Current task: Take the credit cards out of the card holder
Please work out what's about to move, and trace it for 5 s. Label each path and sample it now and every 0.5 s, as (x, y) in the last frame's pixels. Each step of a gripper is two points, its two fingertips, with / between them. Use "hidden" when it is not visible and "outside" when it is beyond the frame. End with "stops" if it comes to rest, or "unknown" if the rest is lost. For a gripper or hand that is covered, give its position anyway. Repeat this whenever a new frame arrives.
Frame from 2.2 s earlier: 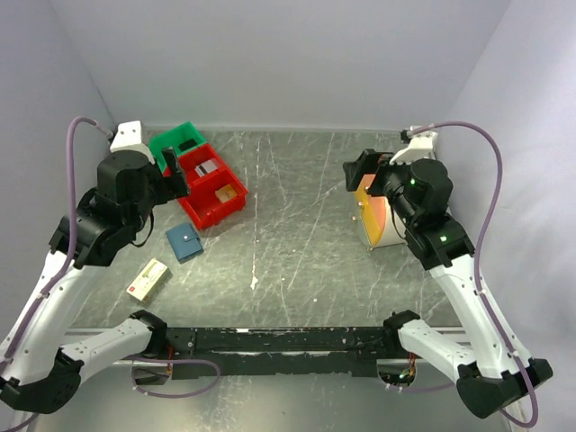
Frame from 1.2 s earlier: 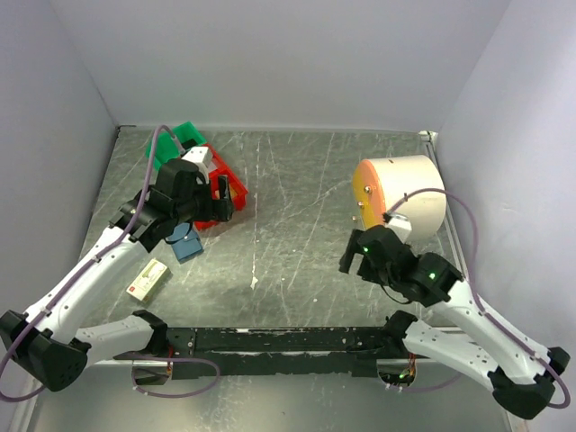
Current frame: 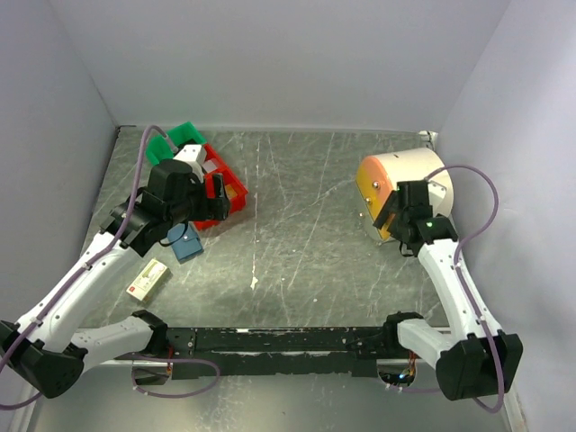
rounded cream drawer box with orange and yellow front: (404, 193) (412, 184) (400, 162) (402, 151) stops
joined green and red bins: (198, 175) (198, 175) (198, 175) (198, 175) (198, 175) (198, 175) (198, 175) (198, 175) (200, 178) (214, 186) (240, 197)
robot's left gripper: (201, 203)/(231, 204) (202, 204)/(233, 206) (201, 206)/(231, 209) (196, 208)/(227, 211) (199, 211)/(229, 213) (197, 214)/(226, 213) (195, 213)/(221, 209) (207, 211)/(232, 209) (219, 211)/(241, 210) (250, 216)/(272, 219) (288, 222)/(308, 226)
robot's right gripper: (384, 223)/(415, 240) (397, 209)/(429, 218) (390, 195)/(420, 189) (396, 185)/(425, 179) (406, 170)/(439, 169) (402, 157)/(430, 167) (315, 202)/(339, 207) (313, 222)/(336, 229) (311, 229)/(335, 238) (316, 228)/(340, 242) (339, 229)/(363, 245)

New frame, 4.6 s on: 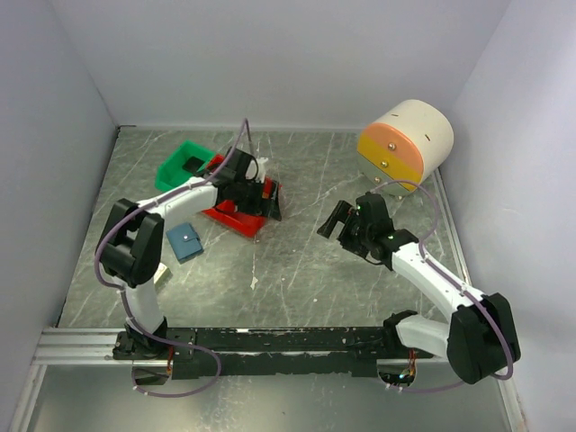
joined green and red bins: (219, 189) (248, 200) (263, 207) (264, 208) (265, 207) (270, 206) stops
blue card holder: (184, 242) (184, 242) (184, 242) (184, 242) (184, 242) (184, 242) (186, 243) (193, 251) (204, 262) (233, 288) (244, 296)
robot's left gripper: (261, 217)/(282, 220) (298, 225)/(318, 229) (319, 229)/(339, 233) (239, 194)/(264, 194) (185, 208)/(207, 198) (207, 222)/(224, 212) (181, 216)/(205, 205) (168, 240)/(189, 227) (187, 256)/(206, 247) (219, 280)/(240, 271) (214, 269)/(241, 257)
robot's right gripper: (319, 231)/(343, 245) (343, 230)/(367, 246) (340, 225)/(365, 236) (311, 222)/(337, 227) (319, 223)/(349, 226) (329, 215)/(359, 215) (328, 206)/(358, 206) (332, 199)/(362, 200) (329, 215)/(358, 219) (313, 252)/(335, 257) (280, 288)/(298, 285)

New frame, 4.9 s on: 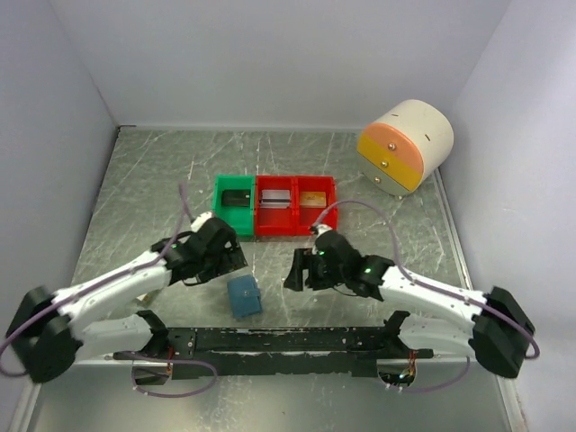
blue card holder: (244, 296) (244, 296) (244, 296) (244, 296) (244, 296) (247, 294) (249, 293) (249, 293) (249, 293) (249, 293) (258, 291)
robot's left gripper: (218, 274)/(246, 263) (190, 285)/(216, 270) (190, 290)/(213, 274) (195, 286)/(217, 270) (203, 287)/(222, 274) (218, 291)/(234, 283) (225, 295)/(241, 290) (228, 291)/(244, 287) (228, 291)/(244, 286) (228, 291)/(243, 287) (220, 285)/(240, 279)
robot's right gripper: (285, 284)/(304, 282) (248, 291)/(262, 288) (243, 292)/(254, 289) (239, 293)/(249, 291) (246, 291)/(249, 291) (247, 290)/(250, 290) (255, 288)/(257, 288) (269, 287)/(274, 287) (272, 290)/(279, 290) (275, 293)/(279, 293) (275, 281)/(276, 281)

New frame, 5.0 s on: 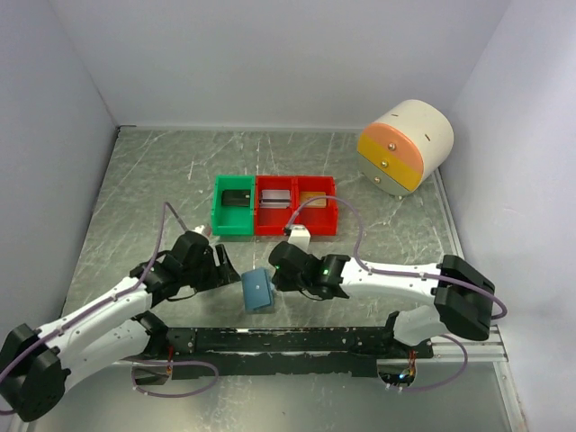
blue card holder: (258, 291) (254, 286) (247, 284) (252, 285) (257, 285) (261, 285) stops
robot's left gripper: (219, 283)/(239, 278) (207, 269)/(231, 261) (201, 270)/(225, 260) (233, 276)/(253, 272) (251, 283)/(267, 282) (254, 282)/(269, 282) (263, 294)/(270, 295) (262, 292)/(269, 293) (239, 284)/(255, 285) stops
robot's right gripper: (274, 280)/(276, 280) (256, 266)/(257, 266) (246, 270)/(247, 270) (290, 286)/(291, 286) (296, 291)/(297, 291) (295, 289)/(297, 289) (292, 277)/(298, 278) (274, 272)/(278, 273) (275, 281)/(278, 282) stops

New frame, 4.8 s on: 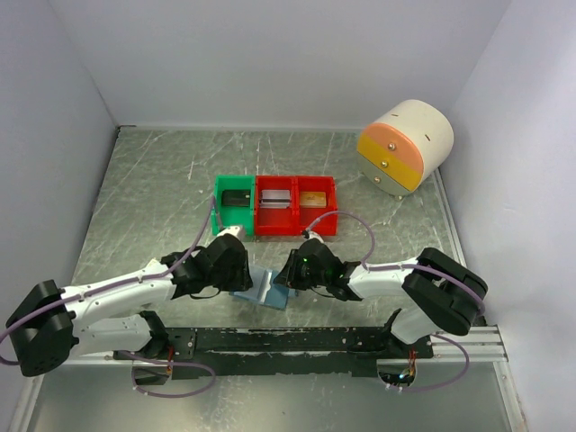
robot's left gripper: (242, 283)/(252, 284) (240, 287)/(251, 287) (247, 286)/(256, 286) (239, 288)/(252, 289) (245, 288)/(258, 289) (259, 292)/(270, 293) (261, 293)/(271, 294) (250, 286)/(264, 287) (235, 290)/(252, 291) stops

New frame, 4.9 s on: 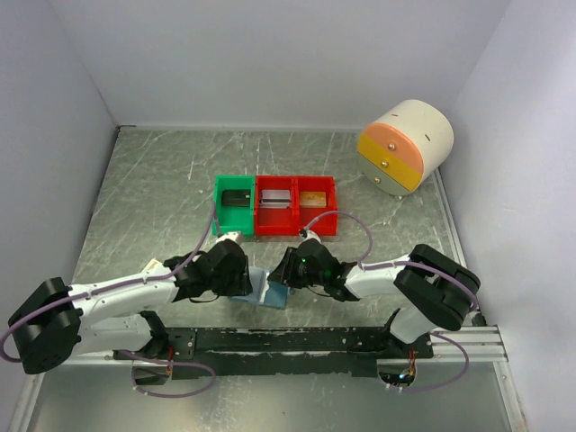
robot's left gripper: (237, 289)/(252, 289) (242, 290)/(256, 290) (249, 290)/(262, 290) (241, 291)/(256, 290) (231, 291)/(247, 291) (234, 293)/(247, 292) (238, 293)/(252, 293) (242, 288)/(257, 290) (251, 285)/(265, 287) (269, 284)/(282, 286) (280, 293)/(292, 295)
robot's right gripper: (269, 279)/(275, 280) (268, 279)/(275, 280) (258, 277)/(272, 279) (258, 274)/(263, 275) (257, 275)/(262, 276) (257, 275)/(262, 276) (255, 275)/(262, 276) (255, 274)/(262, 276) (256, 275)/(263, 276) (276, 272)/(288, 276) (301, 274)/(307, 277)

